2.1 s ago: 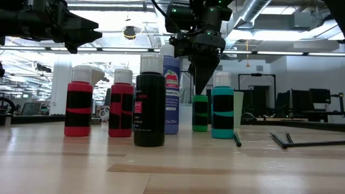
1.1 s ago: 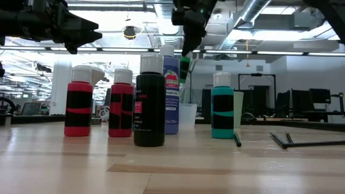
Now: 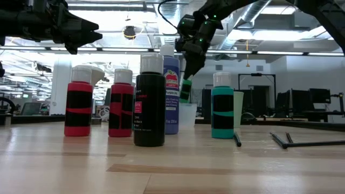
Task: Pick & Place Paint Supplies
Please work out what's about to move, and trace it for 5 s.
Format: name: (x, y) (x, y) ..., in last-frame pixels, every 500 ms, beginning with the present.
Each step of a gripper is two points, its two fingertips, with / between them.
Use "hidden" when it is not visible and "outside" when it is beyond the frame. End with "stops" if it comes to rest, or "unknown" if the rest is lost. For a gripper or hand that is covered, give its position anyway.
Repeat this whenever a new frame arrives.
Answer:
green paint bottle: (186, 89) (185, 94) (185, 105) (184, 110) stops
robot's left gripper: (102, 35)/(99, 28) (102, 35)/(99, 28) (102, 36)/(99, 29) (102, 37)/(100, 30) (102, 37)/(100, 29) (102, 37)/(100, 29) (103, 39)/(100, 30) (123, 66)/(121, 59) (131, 67)/(127, 61) (135, 81)/(132, 78) (135, 93)/(131, 91)
robot's right gripper: (185, 81)/(186, 82) (184, 86)/(185, 87) (183, 101)/(184, 102) (180, 101)/(181, 101) (181, 101)/(183, 102) (177, 94)/(179, 94) (188, 47)/(189, 52) (207, 14)/(207, 22) (225, 33)/(224, 41) (228, 47)/(227, 55) (221, 42)/(220, 50)

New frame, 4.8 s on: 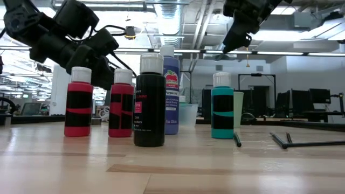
dark green paint bottle: (139, 107) (139, 107) (139, 107) (139, 107) (139, 107) (139, 107) (139, 107) (139, 102) (139, 83) hidden hidden
robot's left gripper: (135, 91)/(131, 89) (135, 92)/(131, 90) (133, 96)/(129, 94) stops
robot's right gripper: (223, 44)/(223, 52) (218, 39)/(218, 48) (181, 44)/(182, 51) (143, 59)/(144, 67) (126, 73)/(127, 80) (123, 80)/(124, 86) (125, 87)/(126, 92) (126, 89)/(126, 91) (141, 57)/(142, 60) (153, 65)/(155, 67) (148, 81)/(151, 82)

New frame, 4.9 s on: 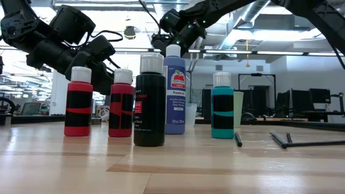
robot's left gripper: (132, 96)/(129, 94) (132, 96)/(129, 94) (132, 95)/(129, 93) (132, 95)/(129, 93) (132, 94)/(130, 92) (132, 94)/(130, 92) (132, 95)/(130, 94) (126, 101)/(125, 100) (113, 114)/(111, 113) (110, 117)/(108, 116) (110, 116)/(108, 115)
robot's right gripper: (151, 78)/(153, 80) (145, 89)/(148, 90) (144, 94)/(147, 95) (141, 99)/(145, 100) (140, 99)/(144, 100) (140, 95)/(146, 97) (150, 48)/(154, 55) (130, 18)/(129, 30) (113, 35)/(113, 47) (114, 71)/(115, 78) (123, 77)/(124, 83)

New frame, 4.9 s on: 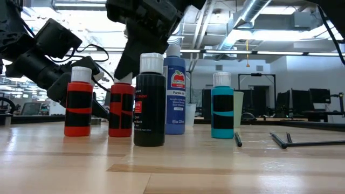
dark red paint bottle: (121, 103) (122, 80) (123, 56) hidden hidden hidden hidden hidden hidden hidden hidden
robot's right gripper: (121, 76)/(121, 82) (122, 78)/(122, 82) (122, 38)/(122, 42) (147, 45)/(148, 47) (150, 59)/(151, 61) (149, 66)/(151, 67) (150, 76)/(152, 77) (148, 75)/(151, 76) (147, 78)/(150, 79) (149, 86)/(151, 87) (149, 95)/(152, 96)

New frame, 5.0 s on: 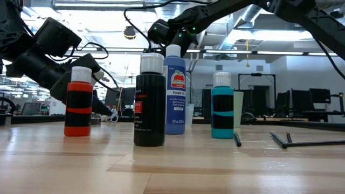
clear plastic container: (164, 115) (164, 115) (163, 115) (163, 115) (159, 115) (155, 115) (153, 114) (156, 115) (158, 115) stops
white-topped stand with metal base: (86, 95) (86, 95) (86, 95) (86, 95) (82, 95) (79, 95) stops
robot's left gripper: (112, 113)/(111, 112) (113, 112)/(111, 111) (113, 112)/(112, 111) (114, 103)/(117, 106) (117, 101)/(119, 103) (120, 101)/(120, 101) (120, 104)/(120, 104) (126, 115)/(126, 115) stops
robot's right gripper: (149, 95)/(152, 96) (146, 93)/(149, 94) (144, 92)/(147, 93) (143, 91)/(147, 93) (137, 99)/(141, 100) (135, 97)/(138, 98) (133, 96)/(136, 98) (131, 95)/(134, 97) (132, 96)/(136, 98) (136, 98)/(139, 99) (140, 94)/(145, 97)

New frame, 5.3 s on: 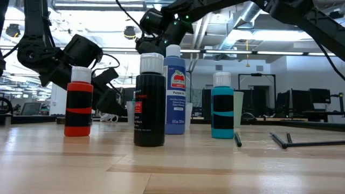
robot's left gripper: (128, 113)/(128, 113) (127, 84)/(127, 84) (116, 24)/(116, 24) (94, 25)/(94, 25) (91, 31)/(91, 31) (89, 27)/(89, 27) (84, 31)/(84, 31) (82, 38)/(82, 38) (84, 43)/(84, 43) stops
robot's right gripper: (143, 85)/(147, 88) (153, 46)/(155, 50) (159, 6)/(159, 10) outside outside outside (67, 17)/(74, 31) (73, 45)/(79, 57) (74, 54)/(81, 65) (70, 72)/(77, 80) (79, 78)/(82, 82)

